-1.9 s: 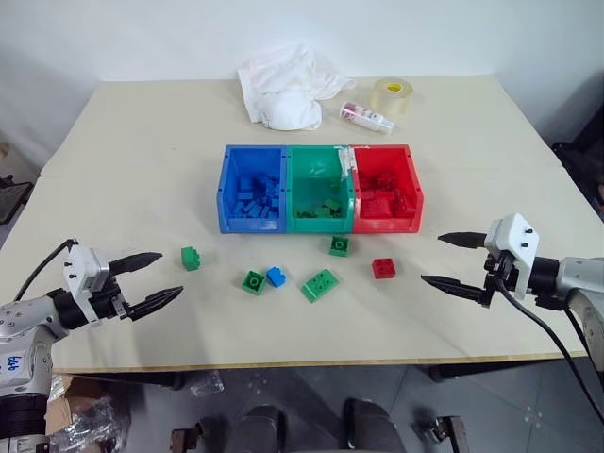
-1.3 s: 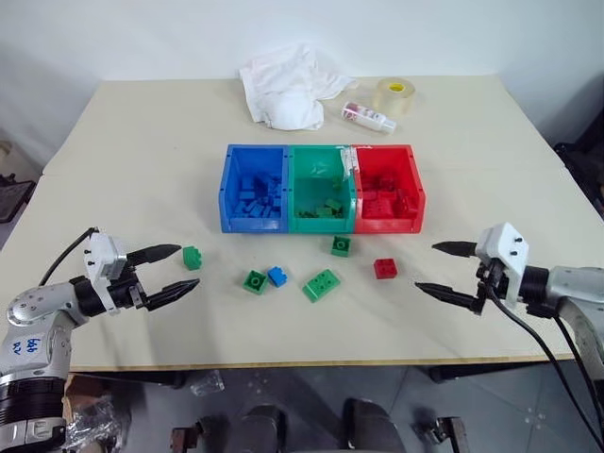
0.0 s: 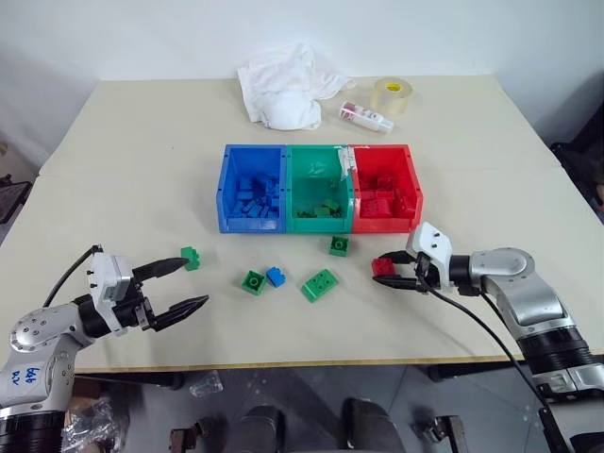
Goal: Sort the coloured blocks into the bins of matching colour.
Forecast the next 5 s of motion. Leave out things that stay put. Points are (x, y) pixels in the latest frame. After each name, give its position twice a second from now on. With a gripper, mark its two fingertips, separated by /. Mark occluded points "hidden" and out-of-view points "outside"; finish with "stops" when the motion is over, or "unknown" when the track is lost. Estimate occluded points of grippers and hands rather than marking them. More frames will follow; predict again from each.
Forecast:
red square block: (383, 267) (389, 190) (384, 173) (380, 182) (380, 182) (382, 182) (379, 182) hidden hidden (380, 182) (383, 182)
long green block: (319, 285) (317, 285) (316, 285) (317, 285) (317, 284) (317, 285) (312, 267) (313, 199) (313, 192) stops
left gripper: (189, 260)/(210, 297) (200, 252)/(218, 289) (210, 245)/(226, 282) (214, 244)/(229, 280) (210, 243)/(225, 279) (212, 251)/(228, 288) (210, 256)/(228, 293) (216, 248)/(233, 285) (220, 245)/(236, 283) stops
right gripper: (378, 257)/(372, 277) (389, 179)/(373, 197) (400, 157)/(377, 184) (408, 196)/(387, 232) (396, 237)/(384, 279) (322, 258)/(321, 296) (310, 255)/(309, 279) (324, 190)/(313, 216) (339, 194)/(327, 236) (413, 257)/(401, 297) (381, 254)/(362, 286)

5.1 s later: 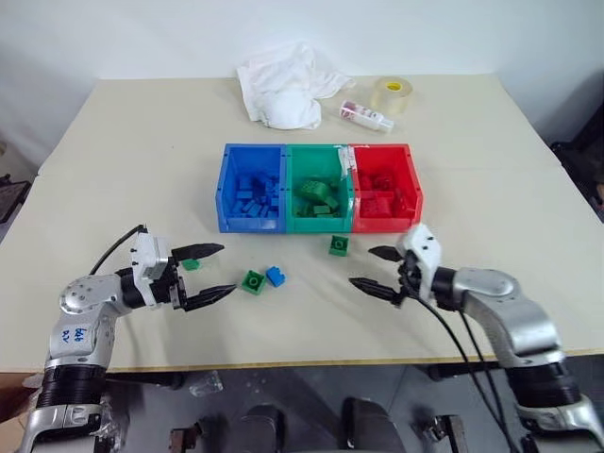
dark green square block: (339, 245) (332, 250) (324, 243) (304, 210) (298, 197) (300, 197) (307, 196) stops
green square block: (254, 282) (250, 283) (248, 284) (247, 285) (248, 284) (250, 284) (255, 281) (254, 278) (266, 245) (301, 188) (309, 191)
left gripper: (225, 246)/(237, 286) (216, 252)/(231, 291) (212, 254)/(228, 291) (212, 255)/(231, 290) (198, 259)/(221, 291) (163, 277)/(191, 308) (176, 277)/(202, 306) (228, 270)/(244, 292) (271, 234)/(284, 254) (306, 168)/(327, 190) (276, 184)/(297, 217)
right gripper: (368, 250)/(348, 279) (346, 247)/(330, 268) (332, 232)/(317, 251) (324, 180)/(307, 211) (344, 198)/(335, 239) (374, 249)/(377, 291) (372, 243)/(372, 285) (378, 243)/(374, 286) (382, 241)/(374, 284) (388, 239)/(375, 281) (389, 237)/(375, 280)

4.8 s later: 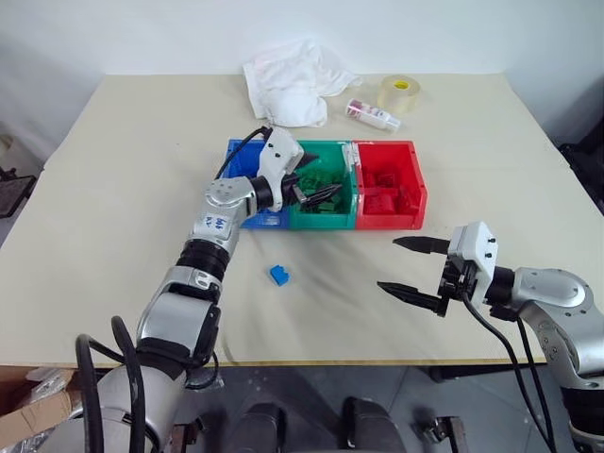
small blue block: (279, 275) (276, 276) (281, 275) (274, 246) (267, 217) (255, 185) (241, 186) stops
bright green small block: hidden (190, 257) (196, 254) (196, 254) (196, 255) (194, 255) (188, 258) (191, 256) (192, 256) (189, 257) (201, 244)
left gripper: (318, 156)/(342, 185) (212, 226)/(229, 266) (195, 251)/(216, 290) (223, 227)/(240, 258) (251, 203)/(263, 226) (260, 177)/(270, 198) (236, 186)/(251, 220) (156, 244)/(180, 279) (129, 266)/(157, 298) (174, 249)/(198, 275) (221, 228)/(237, 247)
right gripper: (393, 241)/(377, 282) (384, 232)/(374, 276) (378, 234)/(371, 277) (380, 236)/(371, 278) (381, 237)/(370, 279) (382, 236)/(370, 278) (381, 236)/(371, 278) (382, 236)/(376, 280) (383, 234)/(380, 278) stops

